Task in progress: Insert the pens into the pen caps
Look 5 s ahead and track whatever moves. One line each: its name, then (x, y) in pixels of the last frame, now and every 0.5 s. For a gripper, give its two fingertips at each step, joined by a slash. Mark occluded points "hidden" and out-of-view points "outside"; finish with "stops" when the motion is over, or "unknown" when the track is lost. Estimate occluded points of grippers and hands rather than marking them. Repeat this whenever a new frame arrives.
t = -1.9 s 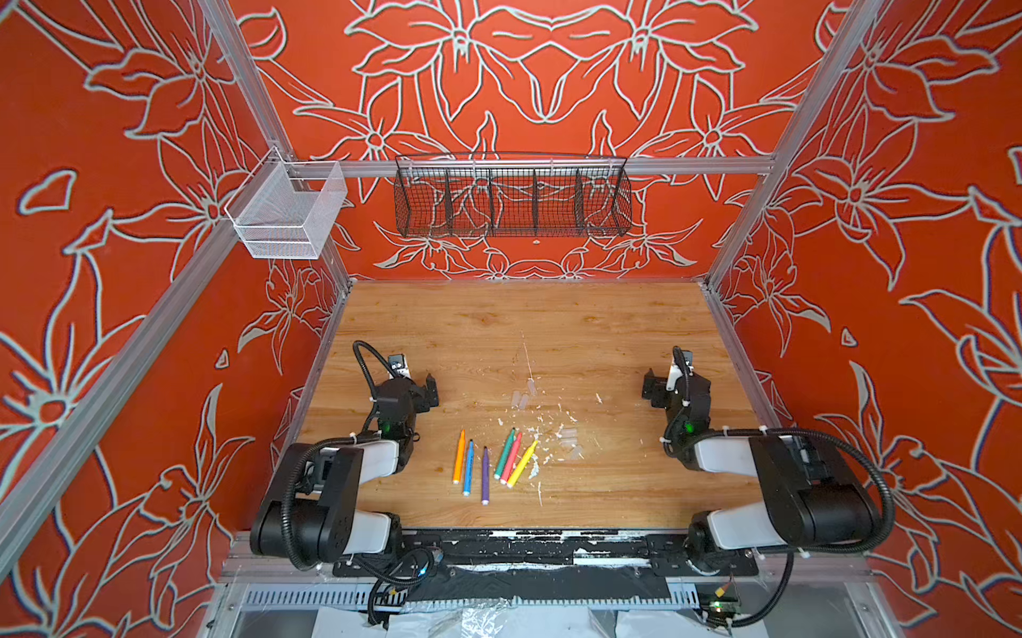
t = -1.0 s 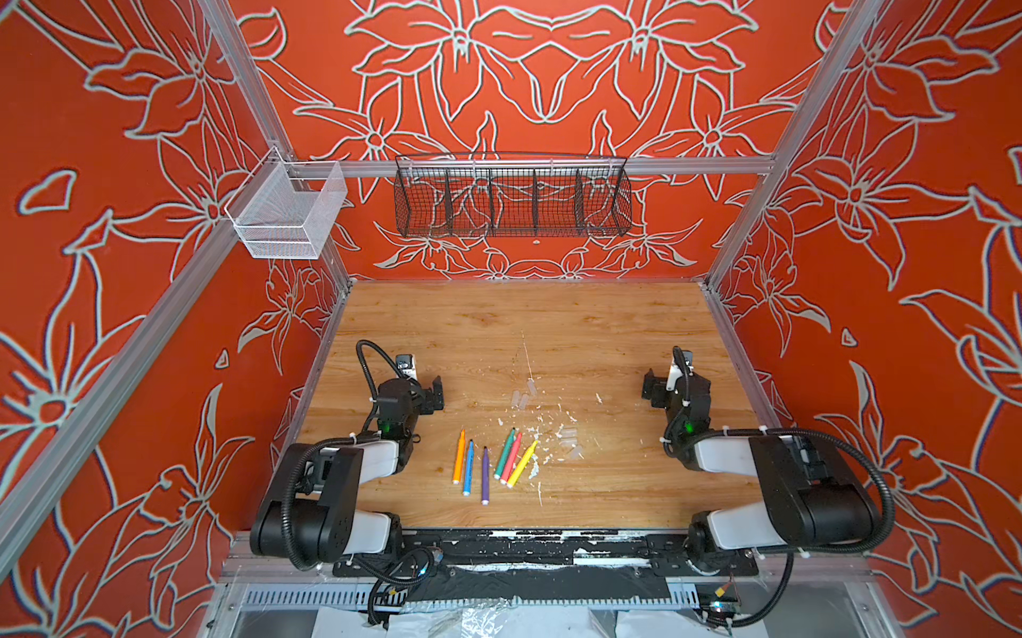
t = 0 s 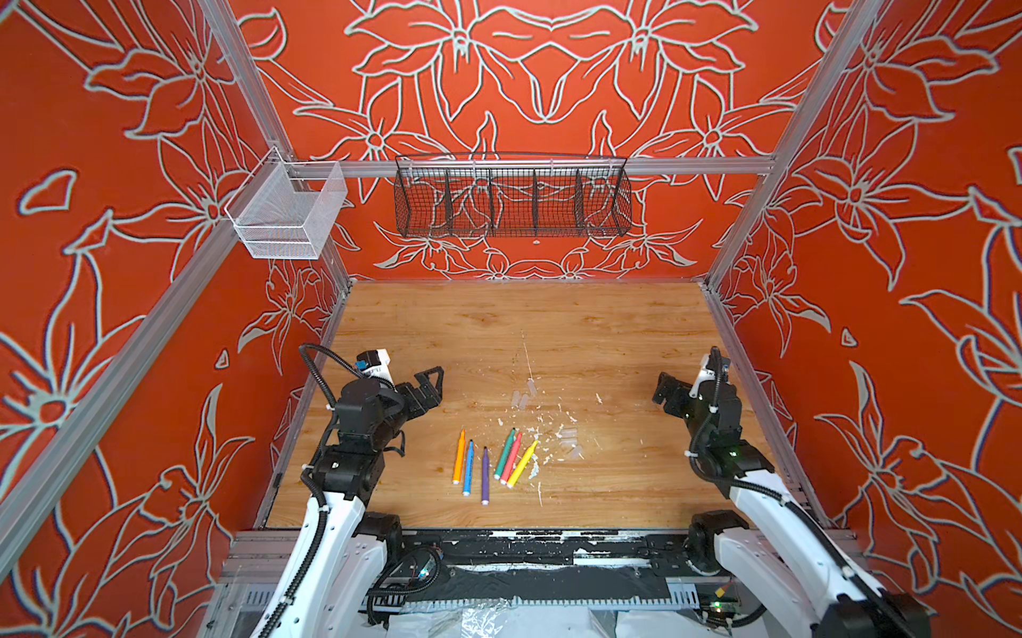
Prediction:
left gripper: (438, 367)/(442, 370) (454, 387)/(458, 392) (492, 418)/(496, 424) (526, 437)/(537, 445) (525, 450)/(541, 460) (519, 461)/(535, 469) (518, 462)/(532, 470) (517, 464)/(528, 469) (519, 464)/(526, 468) (522, 462)/(528, 465) (532, 437)/(540, 440)
right gripper: (659, 375)/(664, 373) (661, 377)/(665, 376) (656, 380)/(661, 379) (655, 382)/(659, 381) (653, 383)/(658, 381) (655, 380)/(659, 378) (655, 380)/(659, 378) (656, 378)/(661, 377) (656, 378)/(661, 376) (656, 377)/(662, 375) (621, 383)/(626, 377)

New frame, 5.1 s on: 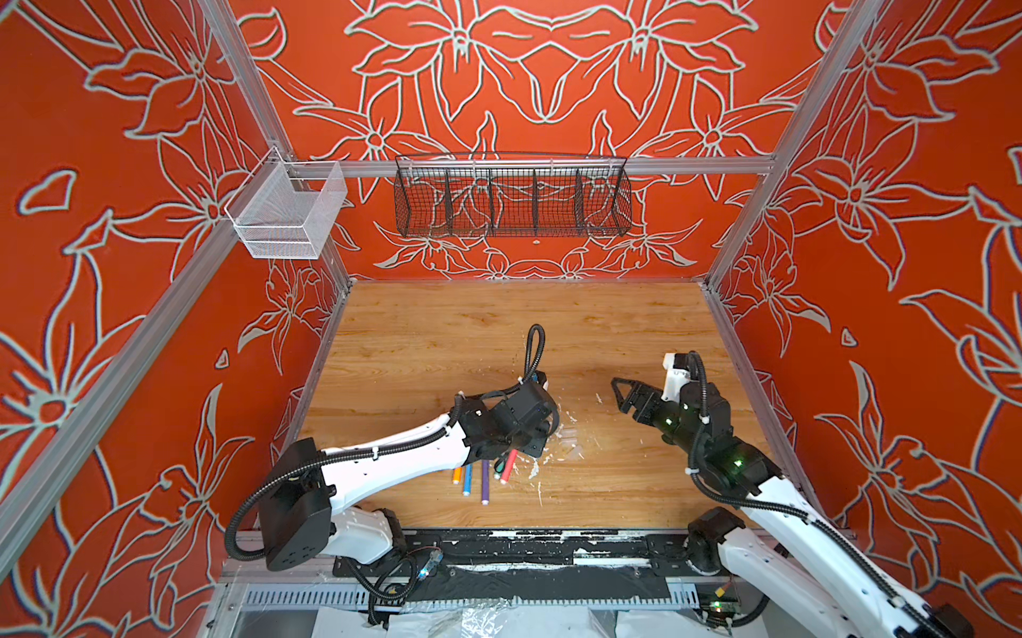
yellow pen: hidden (556, 397) (562, 388) (568, 382) (569, 381) (569, 381) (562, 382) (505, 386) (447, 391) (436, 401) (438, 402)
left gripper: (535, 431)/(543, 434) (548, 405)/(556, 408) (554, 397)/(562, 400) (560, 392)/(568, 395) (560, 391)/(569, 394) (560, 391)/(569, 394) (554, 392)/(562, 395) (499, 396)/(507, 398) (444, 403)/(452, 403) (433, 412)/(441, 412) (435, 413)/(443, 413)
right gripper: (612, 384)/(616, 378) (570, 381)/(575, 375) (563, 383)/(570, 375) (565, 383)/(571, 376) (566, 382)/(572, 376) (567, 382)/(572, 376) (560, 380)/(565, 374) (552, 391)/(557, 384) (543, 398)/(549, 390) (525, 382)/(535, 378) (524, 387)/(537, 384)

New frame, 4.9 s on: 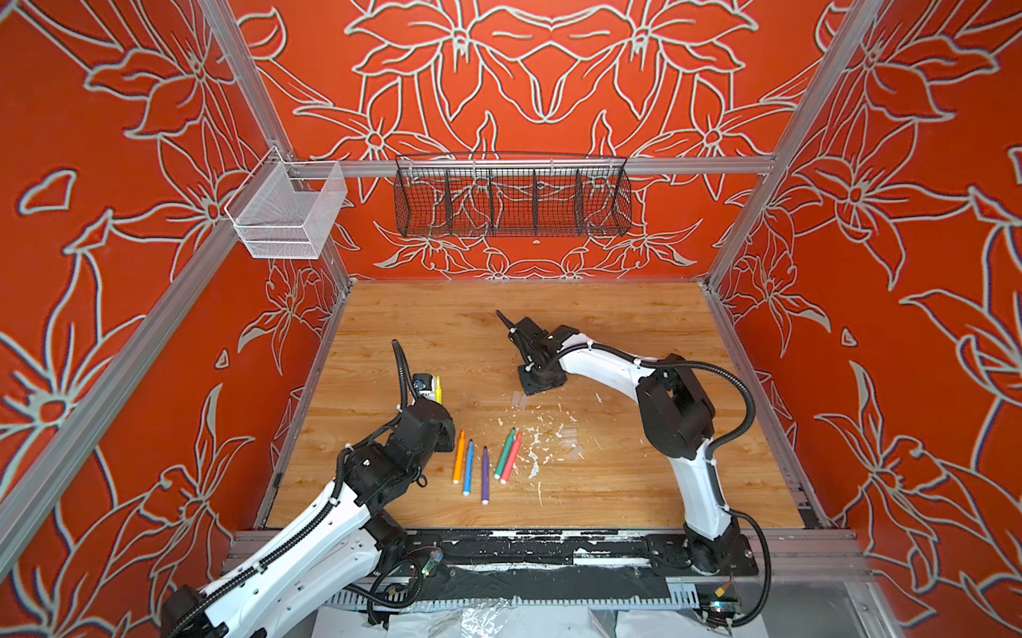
yellow pen: (438, 402) (439, 402) (439, 402) (439, 402) (439, 402) (439, 400) (455, 399) (488, 395) (503, 392) (514, 389) (515, 388)
left gripper: (434, 413)/(442, 413) (436, 413)/(443, 413) (436, 413)/(444, 413) (436, 413)/(444, 413) (436, 413)/(444, 413) (437, 411)/(445, 412) (454, 409)/(463, 411) (490, 404)/(500, 409) (506, 401)/(515, 406) (519, 399)/(527, 404) (520, 398)/(528, 402)
right gripper: (524, 388)/(537, 384) (524, 386)/(537, 383) (524, 386)/(537, 383) (526, 387)/(535, 384) (527, 388)/(534, 386) (526, 387)/(533, 385) (528, 382)/(534, 378) (541, 363)/(546, 357) (530, 354)/(535, 347) (521, 347)/(526, 341) (518, 350)/(522, 344)

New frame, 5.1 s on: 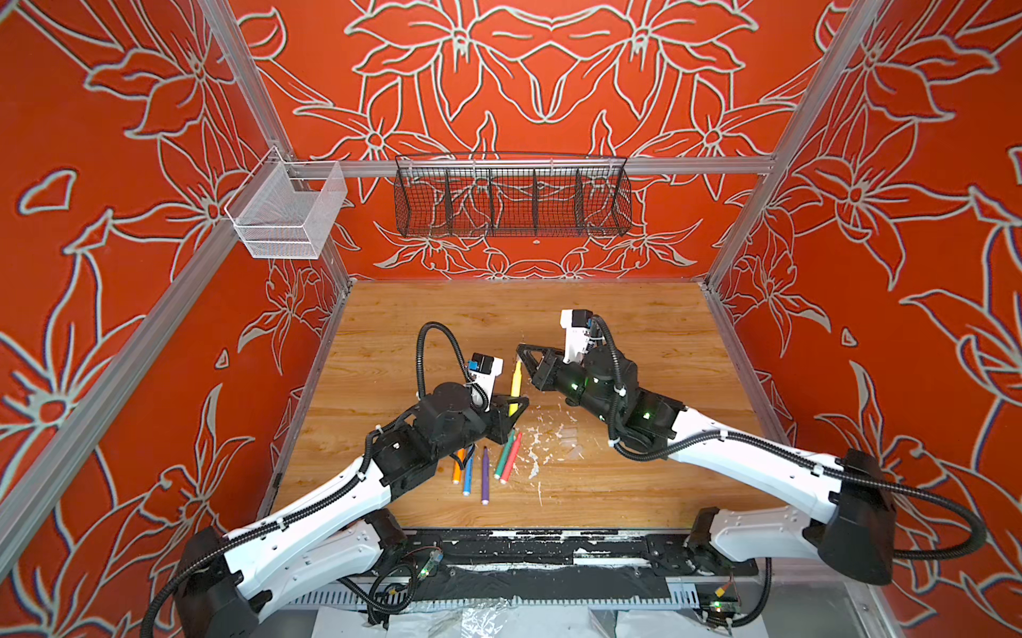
yellow pen: (516, 388) (516, 388) (519, 386) (518, 379) (517, 379) (518, 380) (519, 383) (521, 383) (525, 381) (535, 374) (518, 359)
clear pen cap: (519, 354) (517, 357) (523, 359) (522, 353) (522, 354) (523, 356) (524, 359) (526, 360) (531, 359) hidden (514, 330)
left gripper: (521, 397)/(529, 402) (521, 397)/(529, 402) (523, 396)/(531, 401) (521, 389)/(529, 393) (521, 389)/(529, 394) (521, 390)/(529, 395) (522, 392)/(530, 397) (524, 393)/(532, 398) (527, 391)/(535, 396) (535, 385)/(543, 390) (520, 370)/(528, 374)
right gripper: (517, 351)/(521, 345) (516, 354)/(519, 348) (520, 357)/(525, 351) (523, 372)/(530, 365) (535, 367)/(548, 360) (519, 353)/(538, 346) (513, 348)/(530, 341) (515, 347)/(526, 341) (521, 346)/(528, 340) (534, 342)/(541, 335) (524, 364)/(545, 358)

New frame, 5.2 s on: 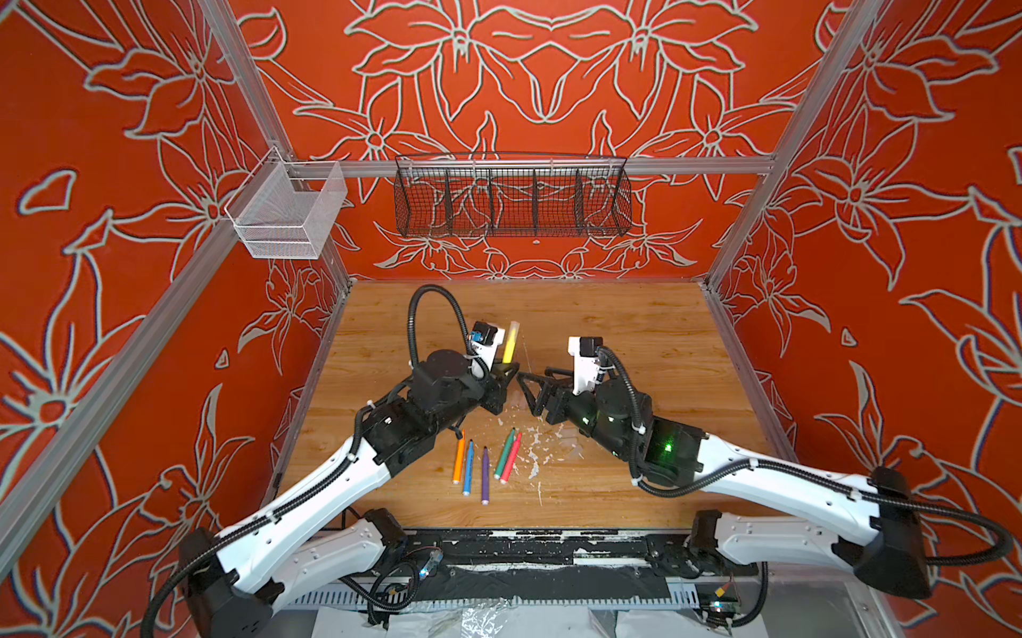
yellow pen: (508, 352) hidden hidden (444, 408) stops
clear pen cap: (514, 330) hidden hidden hidden hidden hidden (441, 389) stops
left gripper: (511, 364)/(519, 367) (452, 386)/(460, 387) (440, 404)/(448, 404) (439, 413)/(450, 412) (434, 410)/(453, 407) (453, 409)/(472, 412) (495, 442)/(513, 450) (508, 451)/(525, 458) (507, 454)/(523, 460) stops
right gripper: (517, 376)/(545, 370) (564, 370)/(595, 366) (578, 369)/(611, 369) (584, 373)/(610, 373) (589, 381)/(594, 378) (599, 375)/(604, 371) (624, 369)/(629, 365) stops

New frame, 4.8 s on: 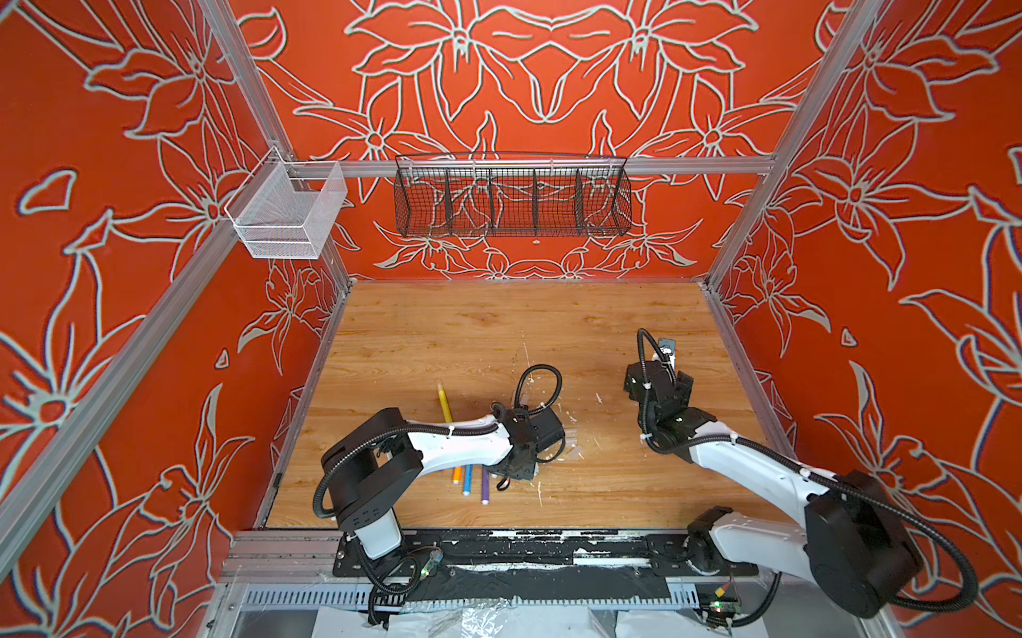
pink pen: hidden hidden hidden (556, 381) (564, 381) (565, 383) (567, 381) (568, 380) (569, 380) (501, 402) (460, 415)
left gripper: (508, 458)/(516, 461) (510, 456)/(518, 459) (523, 438)/(531, 441) (549, 392)/(557, 396) (556, 392)/(564, 396) (557, 394)/(565, 397) (559, 392)/(567, 396) (560, 392)/(568, 395) (560, 391)/(569, 394) (497, 411)/(506, 412) (458, 423)/(468, 423)
right gripper: (626, 370)/(631, 365) (629, 369)/(633, 364) (627, 369)/(632, 364) (570, 388)/(575, 383) (565, 376)/(572, 370) (564, 378)/(570, 372) (565, 380)/(572, 373) (566, 380)/(572, 373) (567, 380)/(572, 373) (552, 374)/(557, 367) (543, 370)/(548, 364)

